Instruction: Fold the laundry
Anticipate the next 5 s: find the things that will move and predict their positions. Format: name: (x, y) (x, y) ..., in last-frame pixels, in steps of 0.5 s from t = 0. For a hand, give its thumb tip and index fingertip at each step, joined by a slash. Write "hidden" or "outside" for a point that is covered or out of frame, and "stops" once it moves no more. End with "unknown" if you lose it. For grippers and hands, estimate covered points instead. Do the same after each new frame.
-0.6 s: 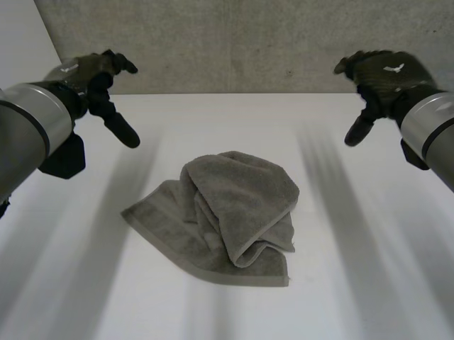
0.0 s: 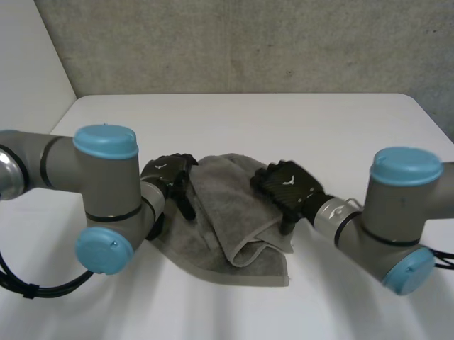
gray towel: (222, 222) (221, 224) (221, 226) (221, 227) (221, 227) (249, 210) (270, 218) (245, 121) (219, 128) (224, 183) (238, 186)
left robot hand: (192, 217)/(196, 164) (172, 194)/(173, 140) (152, 170)/(150, 116) (151, 180)/(149, 121) (176, 238)/(182, 170) (180, 220)/(176, 158) (173, 216)/(172, 185) outside (152, 232)/(159, 216) (150, 219)/(162, 187) (147, 195)/(167, 140)
right robot hand: (284, 232)/(252, 183) (263, 217)/(232, 162) (242, 202)/(213, 142) (250, 222)/(219, 160) (301, 293)/(266, 237) (340, 179)/(323, 151) (342, 142)/(333, 130) outside (322, 217)/(309, 205) (342, 214)/(331, 203) (375, 209)/(367, 198)

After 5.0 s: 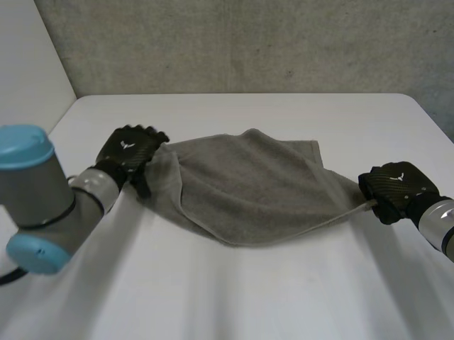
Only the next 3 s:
gray towel: (238, 186) (238, 187) (238, 187) (238, 187) (236, 186) (227, 187) (229, 203)
left robot hand: (147, 195)/(167, 140) (162, 176)/(177, 145) (171, 163)/(183, 149) (171, 162)/(182, 149) (143, 160)/(152, 147) (88, 185)/(97, 178) (44, 195)/(56, 188)
right robot hand: (375, 209)/(367, 198) (373, 212)/(365, 202) (371, 215)/(363, 204) (371, 216)/(363, 205) (372, 215)/(364, 205) (380, 204)/(373, 194) (411, 170)/(399, 160)

